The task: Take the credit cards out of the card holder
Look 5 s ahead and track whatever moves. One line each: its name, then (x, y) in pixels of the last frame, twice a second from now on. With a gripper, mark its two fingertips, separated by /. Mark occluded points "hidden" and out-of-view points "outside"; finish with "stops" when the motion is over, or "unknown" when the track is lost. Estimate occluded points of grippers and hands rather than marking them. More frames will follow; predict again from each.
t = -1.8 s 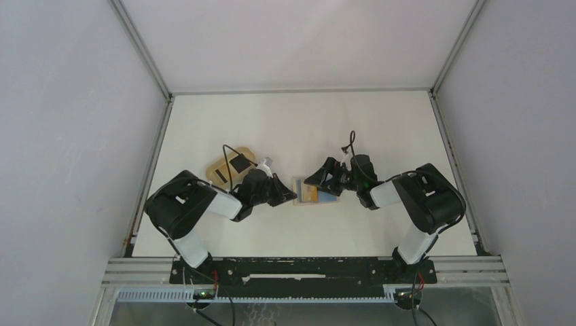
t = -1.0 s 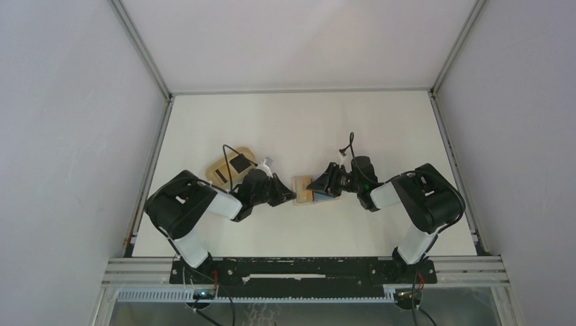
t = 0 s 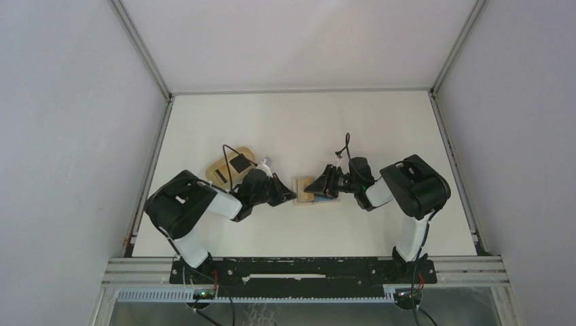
beige card holder with blue pockets: (317, 190) (317, 190) (315, 191) (301, 196) (286, 198) (280, 197) (275, 196) (277, 196) (280, 196) (285, 195) (288, 195)
oval tan tray: (231, 167) (231, 167) (231, 167) (231, 167) (231, 167) (231, 167) (233, 167) (243, 167) (266, 166) (288, 166) (299, 165)
orange credit card: (306, 189) (312, 188) (318, 187) (311, 170) (258, 140) (253, 145) (249, 150) (260, 150) (283, 152) (308, 155) (319, 159)
black credit card: hidden (305, 191) (303, 192) (290, 198) (275, 202) (270, 201) (265, 201) (267, 201) (271, 200) (275, 198) (277, 195)
plain black card: (240, 163) (240, 163) (240, 163) (240, 163) (240, 163) (240, 163) (241, 163) (251, 163) (274, 162) (297, 163) (308, 165)
robot's left gripper: (296, 195)/(296, 195) (296, 195)/(296, 195) (296, 195)/(296, 195) (282, 204)/(282, 204) (267, 208)/(267, 208) (254, 209)/(254, 209) (258, 210)/(258, 210) (260, 210)/(260, 210) (262, 210)/(262, 210) (266, 206)/(266, 206) (268, 201)/(268, 201)
robot's right gripper: (304, 189)/(307, 191) (312, 186)/(314, 188) (320, 191)/(320, 191) (318, 172)/(318, 172) (256, 143)/(256, 143) (247, 152)/(247, 152) (254, 152)/(254, 152) (263, 152)/(263, 152) (290, 154)/(290, 154) (314, 158)/(314, 158) (325, 163)/(325, 163)

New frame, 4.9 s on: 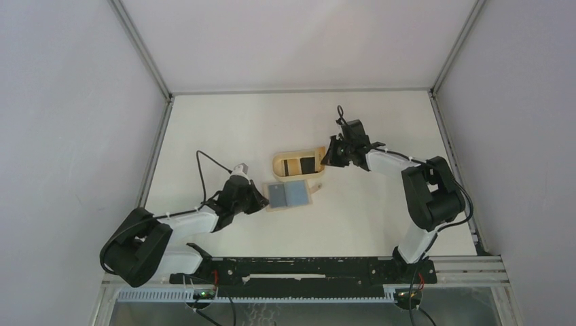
beige card holder with blue pockets: (288, 195) (288, 195) (289, 195) (289, 195) (292, 196) (300, 200) stops
orange credit card: (320, 159) (310, 161) (299, 163) (294, 165) stops
black credit card: (277, 195) (278, 195) (278, 195) (278, 195) (281, 197) (289, 200) (294, 202) stops
robot's left gripper: (268, 201)/(268, 201) (268, 200)/(268, 200) (269, 200)/(269, 200) (269, 200)/(269, 200) (272, 202)/(272, 202) (281, 207)/(281, 207) stops
robot's right gripper: (324, 162)/(324, 162) (323, 158)/(323, 158) (299, 166)/(299, 166) (294, 169)/(294, 169) (295, 158)/(306, 158) (274, 192)/(292, 184) (281, 194)/(298, 188) (283, 197)/(299, 191) (287, 196)/(301, 192) (289, 196)/(307, 190) (299, 187)/(321, 181)

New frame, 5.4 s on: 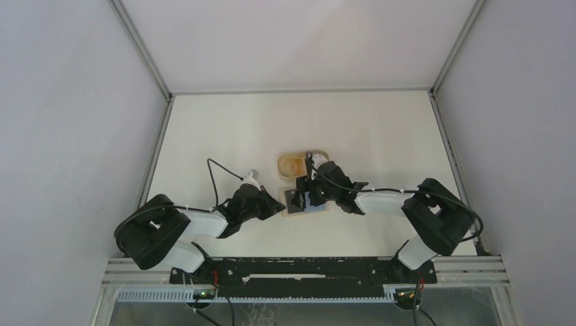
robot's right gripper: (292, 201)/(309, 196) (286, 198)/(299, 196) (291, 194)/(302, 196) (293, 201)/(302, 205) (295, 201)/(301, 205) (294, 197)/(301, 200) (293, 196)/(300, 200) (290, 195)/(297, 198) (295, 193)/(300, 197) (301, 194)/(306, 197) (304, 194)/(308, 197)

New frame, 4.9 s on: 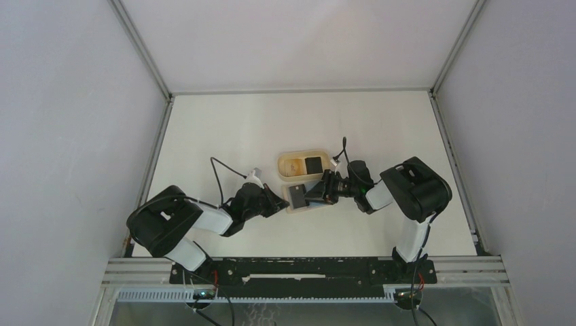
black credit card: (299, 196) (297, 196) (296, 196) (298, 196) (300, 195) (301, 195) (302, 195) (307, 195) (314, 192) (324, 181) (328, 163)
robot's right gripper: (304, 195)/(308, 197) (300, 196)/(305, 199) (291, 195)/(296, 198) (296, 194)/(301, 197) (303, 194)/(305, 196) (305, 194)/(306, 194) (307, 194)/(307, 195) (311, 195)/(311, 195) (317, 192)/(317, 192) (329, 184)/(329, 184) (333, 166)/(333, 166)

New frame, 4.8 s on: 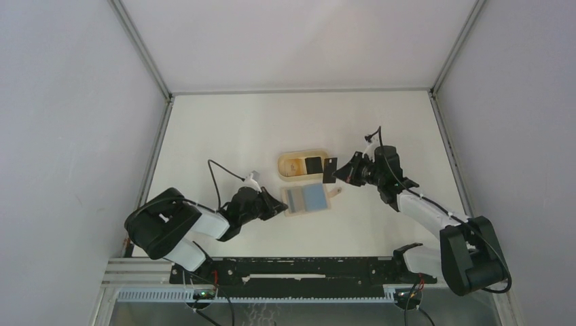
beige card holder with blue pockets: (306, 199) (305, 200) (303, 202) (298, 203) (293, 205) (292, 208) (296, 210) (296, 203) (293, 202) (290, 201) (288, 200)
black credit card: (329, 170) (322, 157) (313, 159) (315, 161) stops
gold card with black stripe: (295, 200) (294, 201) (292, 203) (287, 204) (282, 205) (282, 208) (287, 207) (287, 201) (284, 201) stops
robot's left gripper: (287, 206)/(287, 206) (285, 207)/(285, 207) (284, 209)/(284, 209) (281, 210)/(281, 210) (272, 209)/(272, 209) (263, 207)/(263, 207) (280, 208)/(280, 208) (275, 200)/(275, 200) (272, 199)/(272, 199) (272, 200)/(272, 200) (269, 203)/(269, 203)
robot's right gripper: (334, 173)/(334, 173) (326, 153)/(326, 153) (317, 161)/(317, 161) (317, 163)/(317, 163) (317, 165)/(321, 166) (317, 150)/(327, 151) (322, 162)/(332, 163) (299, 187)/(314, 185) (279, 191)/(297, 188) (270, 192)/(289, 190) (271, 194)/(290, 191)

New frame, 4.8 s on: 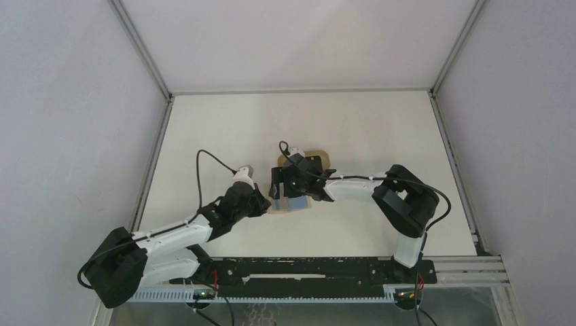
robot's right gripper: (271, 194)/(290, 191) (273, 192)/(292, 188) (273, 195)/(294, 187) (267, 175)/(287, 166) (274, 200)/(288, 197) (270, 199)/(283, 199) (272, 197)/(286, 197) (270, 197)/(284, 197) (270, 194)/(282, 195) (273, 196)/(284, 198) (275, 200)/(285, 203)

